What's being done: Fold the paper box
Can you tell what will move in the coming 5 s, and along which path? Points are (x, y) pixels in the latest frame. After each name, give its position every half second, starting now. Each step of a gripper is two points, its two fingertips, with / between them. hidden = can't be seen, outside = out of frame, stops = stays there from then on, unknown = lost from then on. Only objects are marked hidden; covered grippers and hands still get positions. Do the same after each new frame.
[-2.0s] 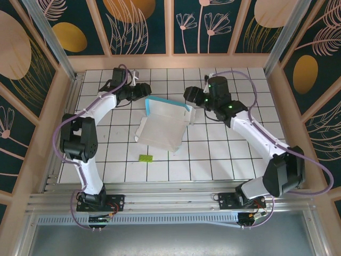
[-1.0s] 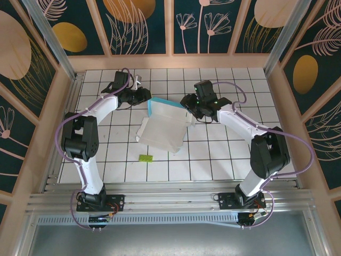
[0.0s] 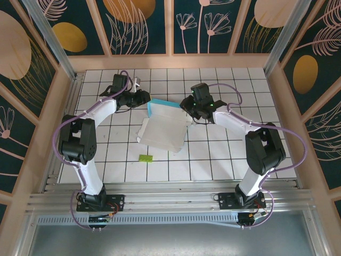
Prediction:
robot's left gripper: (148, 100)/(151, 99) (148, 100)/(151, 99) (148, 101)/(150, 100) (148, 101)/(151, 100) (148, 101)/(151, 100) (147, 101)/(150, 100) (146, 100)/(149, 99) (147, 100)/(151, 98) (143, 99)/(150, 97) (156, 109)/(160, 108) (178, 134)/(179, 134)
robot's right gripper: (183, 106)/(186, 109) (190, 116)/(196, 120) (187, 125)/(191, 129) (189, 122)/(194, 126) (187, 119)/(190, 122) (185, 118)/(187, 120) (181, 119)/(186, 121) (190, 119)/(205, 120) (192, 115)/(202, 113) (195, 114)/(199, 113) (196, 114)/(197, 113)

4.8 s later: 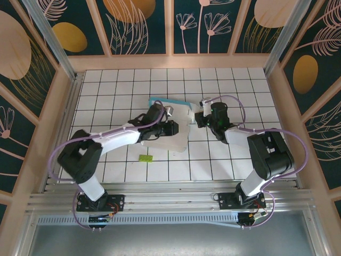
robot's left gripper: (175, 128)/(177, 128) (182, 134)/(183, 134) (183, 136)/(183, 136) (184, 135)/(184, 135) (184, 135)/(185, 135) (168, 110)/(173, 109) (138, 101)/(146, 98) (145, 106)/(151, 103) (140, 107)/(147, 103) (145, 109)/(148, 107) (146, 109)/(149, 107)
robot's right gripper: (196, 114)/(198, 113) (195, 114)/(195, 114) (193, 114)/(194, 114) (189, 118)/(190, 118) (188, 121)/(190, 121) (189, 121)/(190, 121) (188, 121)/(190, 121) (188, 121)/(189, 121) (188, 120)/(189, 120) (186, 120)/(187, 120) (179, 121)/(186, 122)

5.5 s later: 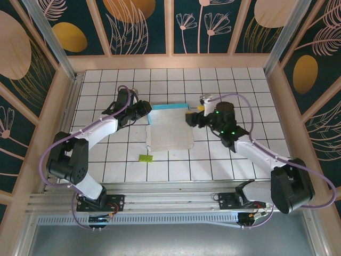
blue and white paper box: (169, 127) (170, 127) (170, 128) (171, 127) (173, 125) (175, 124) (175, 124) (184, 119) (195, 116) (193, 123) (191, 130)
robot's left gripper: (147, 109)/(150, 107) (147, 109)/(150, 107) (148, 109)/(151, 107) (148, 108)/(151, 107) (148, 109)/(151, 107) (149, 109)/(152, 108) (149, 109)/(152, 108) (142, 102)/(150, 98) (118, 101)/(129, 96) (118, 105)/(130, 100) (132, 103)/(143, 101)
robot's right gripper: (186, 114)/(197, 108) (193, 117)/(198, 112) (188, 118)/(192, 113) (185, 117)/(189, 113) (185, 111)/(188, 109) (186, 107)/(188, 106) (185, 108)/(188, 107) (189, 100)/(189, 100) (189, 99)/(189, 98) (179, 125)/(177, 119) (174, 113)/(178, 107)

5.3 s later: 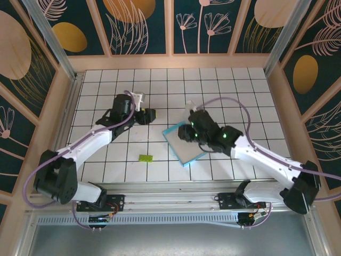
blue and white paper box: (190, 135) (190, 134) (186, 131) (170, 119) (169, 117) (169, 117) (170, 111) (172, 109) stops
robot's left gripper: (145, 111)/(155, 112) (161, 122)/(168, 127) (152, 125)/(160, 126) (144, 126)/(151, 125) (144, 123)/(151, 122) (147, 130)/(150, 130) (150, 124)/(152, 124) (146, 115)/(153, 114) (143, 145)/(152, 134) (141, 165)/(148, 153) (141, 167)/(147, 159)
robot's right gripper: (180, 131)/(188, 131) (192, 158)/(200, 164) (198, 152)/(200, 153) (188, 130)/(190, 130) (183, 127)/(190, 128) (184, 129)/(191, 130) (186, 127)/(191, 128) (187, 115)/(196, 117) (187, 114)/(199, 117) (188, 119)/(200, 121) (185, 123)/(197, 124)

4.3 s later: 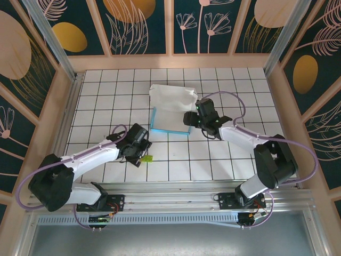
green toy brick: (145, 158) (145, 159) (144, 161) (147, 156) (150, 151) (153, 146) (153, 145) (153, 145) (153, 146) (150, 137) (161, 118)
robot's left gripper: (141, 160)/(149, 147) (141, 167)/(148, 156) (141, 165)/(146, 159) (148, 132)/(154, 127) (145, 156)/(152, 147) (149, 149)/(156, 140) (150, 148)/(157, 140) (149, 149)/(155, 143) (150, 148)/(154, 145) (147, 138)/(150, 136) (160, 114)/(163, 116)
robot's right gripper: (187, 118)/(199, 120) (189, 122)/(201, 123) (180, 129)/(192, 127) (188, 119)/(201, 119) (189, 120)/(203, 120) (189, 120)/(203, 120) (189, 120)/(203, 120) (185, 129)/(199, 127) (185, 130)/(199, 129) (186, 127)/(201, 126) (187, 124)/(202, 123)

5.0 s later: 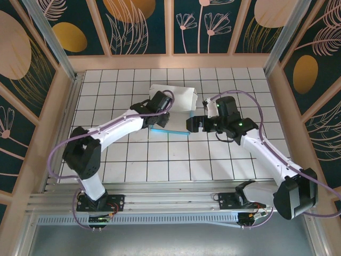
green toy brick: (161, 118) (168, 122) stops
robot's left gripper: (160, 114)/(164, 116) (167, 119)/(169, 122) (168, 117)/(170, 124) (170, 104)/(174, 114) (152, 102)/(163, 106) (128, 108)/(147, 109) (123, 108)/(143, 108) (120, 113)/(141, 112) (117, 106)/(136, 105) (125, 97)/(141, 97) (134, 88)/(148, 92)
robot's right gripper: (187, 124)/(202, 123) (188, 124)/(204, 122) (189, 123)/(204, 122) (190, 119)/(206, 119) (193, 120)/(204, 124) (188, 122)/(193, 124) (189, 119)/(190, 120) (187, 118)/(192, 119) (190, 99)/(203, 101) (195, 90)/(207, 92) (191, 93)/(198, 94)

